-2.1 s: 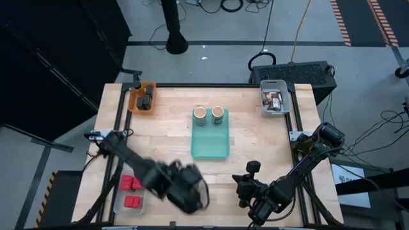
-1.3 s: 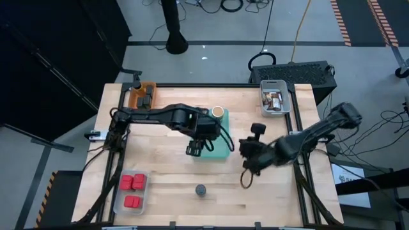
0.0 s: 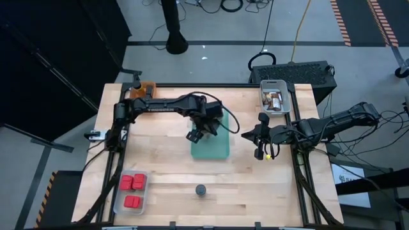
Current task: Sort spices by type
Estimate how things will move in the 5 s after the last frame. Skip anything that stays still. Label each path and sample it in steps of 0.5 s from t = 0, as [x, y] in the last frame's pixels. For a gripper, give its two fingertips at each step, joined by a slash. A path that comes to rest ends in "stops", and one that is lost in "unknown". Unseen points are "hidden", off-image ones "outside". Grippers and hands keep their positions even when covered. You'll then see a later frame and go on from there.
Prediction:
robot's left gripper: [208, 126]/[202, 135] [204, 126]/[198, 135] [207, 124]/[200, 136] [206, 115]/[200, 129] [201, 114]/[199, 131] [191, 127]/[194, 144] [180, 141]/[187, 157] [169, 142]/[179, 156] stops
robot's right gripper: [241, 136]/[241, 136] [241, 136]/[241, 136] [241, 136]/[241, 136] [241, 135]/[241, 135] [232, 134]/[232, 134] [217, 136]/[217, 136] [206, 131]/[206, 131] [201, 130]/[201, 130] [202, 128]/[202, 128] [203, 128]/[203, 128] [201, 131]/[201, 131]

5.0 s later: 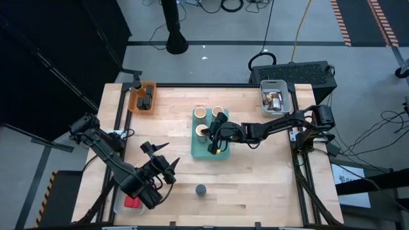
robot's left gripper: [169, 143]/[179, 157] [184, 145]/[188, 153] [200, 145]/[200, 145] [199, 135]/[199, 135] [197, 130]/[197, 130] [209, 134]/[209, 134] [205, 130]/[205, 130] [204, 130]/[204, 130] [201, 130]/[201, 130] [197, 127]/[197, 127] [197, 142]/[197, 142]
robot's right gripper: [201, 131]/[201, 131] [211, 122]/[211, 122] [220, 124]/[220, 124] [220, 124]/[220, 124] [220, 124]/[220, 124] [221, 125]/[221, 125] [221, 125]/[221, 125] [221, 125]/[221, 125] [222, 126]/[222, 126] [222, 126]/[222, 126] [221, 129]/[221, 129]

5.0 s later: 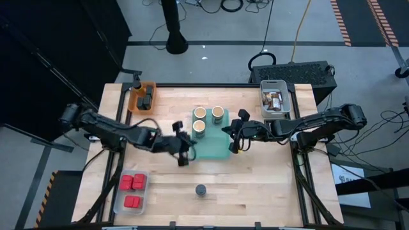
spice bottle with black cap: [201, 190] [201, 190] [201, 190] [201, 190] [201, 190] [201, 190] [203, 185] [197, 174] [197, 174] [196, 173] [194, 170]
robot's left gripper: [197, 142]/[197, 142] [189, 171]/[189, 172] [182, 169]/[182, 170] [174, 168]/[174, 169] [179, 173]/[179, 174] [181, 173]/[181, 173] [183, 176]/[183, 180] [191, 164]/[193, 180] [199, 168]/[199, 184] [199, 166]/[200, 178] [197, 163]/[198, 174]
robot's right gripper: [221, 129]/[221, 129] [218, 155]/[218, 155] [204, 182]/[204, 182] [212, 191]/[212, 183] [210, 198]/[210, 183] [197, 196]/[198, 183] [200, 187]/[200, 182] [197, 176]/[197, 170] [197, 175]/[197, 169] [196, 174]/[197, 169] [195, 178]/[196, 165]

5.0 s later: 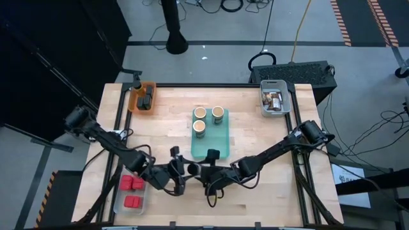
spice bottle with black cap: [194, 170] hidden hidden hidden hidden [135, 102] [135, 102] hidden [134, 103] stops
robot's left gripper: [197, 163]/[198, 174] [164, 122]/[170, 129] [134, 102]/[143, 104] [128, 86]/[137, 86] [126, 91]/[135, 92] [131, 92]/[139, 92] [129, 92]/[141, 92] [140, 96]/[151, 98] [172, 115]/[179, 125] [171, 111]/[178, 123] [159, 115]/[163, 127]
robot's right gripper: [195, 178]/[196, 165] [201, 170]/[204, 154] [200, 164]/[203, 150] [199, 163]/[202, 148] [199, 163]/[202, 148] [199, 163]/[202, 148] [199, 163]/[202, 148] [200, 164]/[202, 149] [207, 162]/[208, 145] [221, 139]/[221, 122] [248, 133]/[248, 117]

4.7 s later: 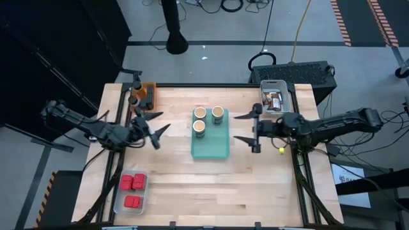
robot's left gripper: [164, 113]/[171, 124] [156, 117]/[160, 128] [151, 107]/[158, 117] [150, 104]/[157, 113] stops
robot's right gripper: [233, 136]/[233, 119] [256, 133]/[257, 117] [270, 138]/[270, 121] [267, 140]/[267, 124] stops

